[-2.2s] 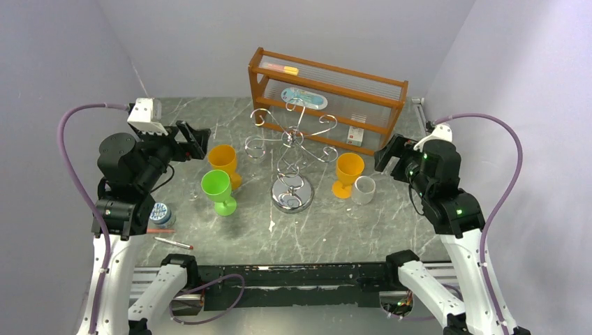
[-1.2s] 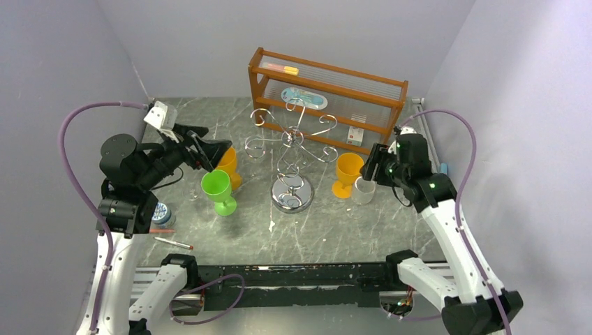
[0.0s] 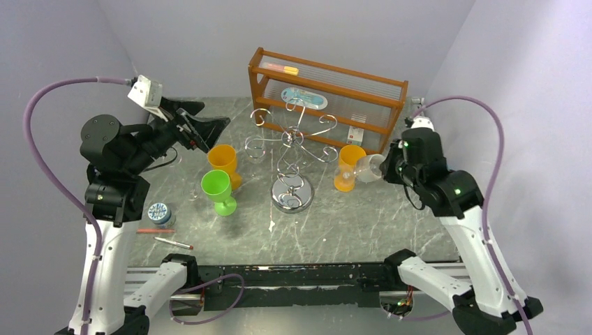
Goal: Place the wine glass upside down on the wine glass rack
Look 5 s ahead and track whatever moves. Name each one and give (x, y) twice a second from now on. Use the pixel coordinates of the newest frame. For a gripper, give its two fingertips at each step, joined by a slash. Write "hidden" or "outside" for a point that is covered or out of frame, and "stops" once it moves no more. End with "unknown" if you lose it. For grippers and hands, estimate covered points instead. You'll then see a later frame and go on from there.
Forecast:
clear wine glass: (364, 169) (357, 135) (345, 97) (334, 79) (325, 76) (323, 81) (321, 84) (312, 89) (317, 121) (323, 153) (324, 164)
robot's left gripper: (204, 104)/(228, 118) (199, 93)/(222, 105) (220, 77)/(231, 76) (280, 78)/(283, 65) (299, 67)/(298, 57) (301, 58)/(301, 56) (298, 57)/(298, 57) (300, 57)/(300, 57) (324, 117)/(324, 118) (334, 141)/(334, 142) (337, 145)/(337, 146)
robot's right gripper: (383, 166)/(385, 166) (409, 149)/(410, 149) (392, 105)/(393, 105) (354, 79)/(355, 79) (344, 83)/(345, 83) (343, 91)/(343, 91) (347, 107)/(351, 107) (369, 135)/(383, 133) (350, 140)/(365, 118) (324, 157)/(327, 143) (321, 157)/(321, 154)

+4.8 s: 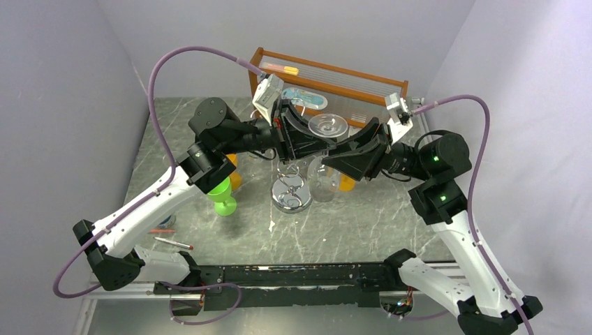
clear wine glass: (325, 163) (324, 165) (323, 166) (331, 163) (348, 164) (346, 167) (333, 162) (325, 161) (317, 164) (319, 167) (326, 167)
robot's left gripper: (336, 144)/(336, 145) (338, 146)/(338, 147) (339, 145)/(339, 148) (326, 129)/(330, 152) (270, 114)/(289, 140) (247, 119)/(275, 131) (243, 123)/(273, 130) stops
robot's right gripper: (322, 159)/(323, 151) (319, 157)/(319, 153) (322, 154)/(322, 154) (331, 149)/(331, 149) (353, 154)/(354, 154) (347, 154)/(347, 154) (332, 154)/(332, 153) (325, 155)/(325, 154) (318, 160)/(319, 159) (321, 163)/(321, 163) (330, 160)/(330, 160)

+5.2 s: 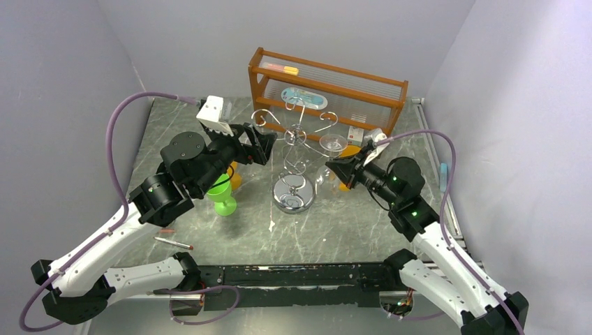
orange plastic wine glass: (350, 167) (350, 167) (350, 167) (350, 167) (349, 166) (351, 161) (373, 142) (393, 122) (371, 118) (353, 121) (355, 115)
robot's left gripper: (246, 126)/(275, 134) (234, 125)/(264, 133) (225, 135)/(254, 142) (213, 146)/(240, 154) (225, 149)/(251, 158) (225, 139)/(251, 142) (239, 131)/(262, 136) (255, 128)/(273, 130) (305, 123)/(314, 119) (320, 106)/(323, 91) (324, 100)/(323, 83)
robot's right gripper: (329, 160)/(329, 160) (332, 167)/(344, 159) (354, 167)/(370, 167) (361, 159)/(374, 168) (364, 161)/(370, 165) (365, 159)/(365, 159) (394, 139)/(394, 139) (427, 128)/(427, 128) (393, 129)/(393, 129) (384, 123)/(384, 123) (385, 114)/(385, 114)

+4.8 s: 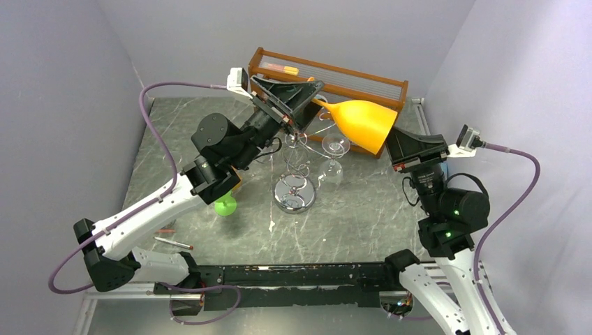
orange plastic wine glass: (355, 120) (354, 106) (350, 100) (343, 101) (337, 109) (337, 151) (340, 184) (349, 193) (350, 193) (353, 186) (371, 175)
robot's left gripper: (324, 100)/(322, 83) (326, 96)/(326, 81) (334, 85)/(336, 78) (336, 78)/(336, 78) (314, 76)/(315, 76) (330, 129)/(330, 130) (349, 177)/(349, 179) (360, 188)/(360, 189) (361, 188)/(361, 189) (362, 185)/(362, 189) (342, 164)/(347, 196)
robot's right gripper: (382, 121)/(382, 121) (382, 108)/(382, 108) (383, 107)/(383, 107) (384, 121)/(386, 119) (397, 143)/(403, 144) (392, 144)/(401, 149) (383, 157)/(387, 157) (374, 165)/(377, 162) (367, 170)/(370, 170) (365, 171)/(365, 171) (385, 161)/(385, 161)

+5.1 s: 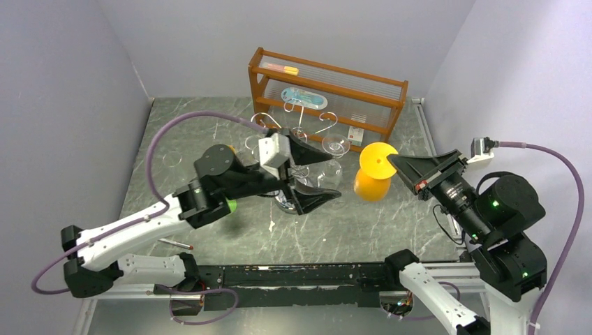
orange plastic wine glass: (375, 173) (366, 135) (341, 118) (324, 123) (323, 127) (333, 130) (337, 129) (325, 135) stops
robot's left gripper: (332, 158)/(340, 192) (270, 133)/(295, 155) (228, 133)/(258, 148) (228, 144)/(259, 157) (228, 147)/(259, 157) (231, 150)/(261, 158) (229, 150)/(259, 158) (227, 152)/(257, 161) (208, 162)/(239, 169) (213, 190)/(244, 188) (214, 183)/(244, 181)
robot's right gripper: (389, 156)/(389, 156) (372, 114)/(372, 114) (343, 97)/(343, 97) (322, 102)/(322, 102) (320, 106)/(320, 106) (330, 109)/(330, 109) (333, 106)/(333, 106) (327, 104)/(334, 110) (341, 109)/(352, 116) (360, 124)/(373, 131) (365, 131)/(379, 137)

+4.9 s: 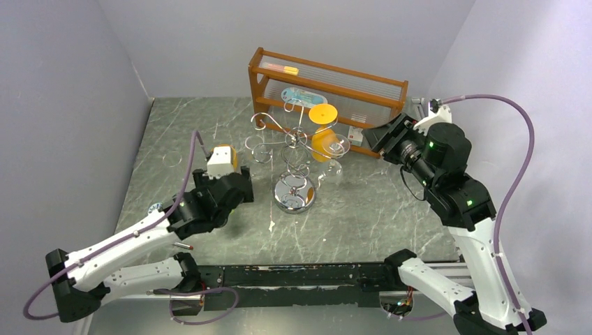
green plastic wine glass: hidden (219, 192) (219, 192) (207, 167) (184, 143) (212, 104) (292, 88) (345, 97) (365, 111) (366, 115) (366, 121)
robot's left gripper: (216, 185)/(246, 183) (219, 177)/(240, 176) (230, 185)/(230, 185) (215, 158)/(216, 157) (189, 134)/(189, 134) (197, 100)/(197, 100) (266, 79)/(267, 79) (323, 95)/(324, 95) (341, 114)/(341, 114) (350, 121)/(350, 121) (340, 129)/(342, 136)
robot's right gripper: (365, 131)/(378, 137) (369, 133)/(382, 139) (370, 134)/(382, 140) (375, 137)/(387, 142) (366, 138)/(379, 145) (357, 129)/(368, 136) (350, 135)/(354, 132) (377, 119)/(374, 113) (404, 107)/(395, 102) (395, 100)/(388, 98) (388, 100)/(388, 99)

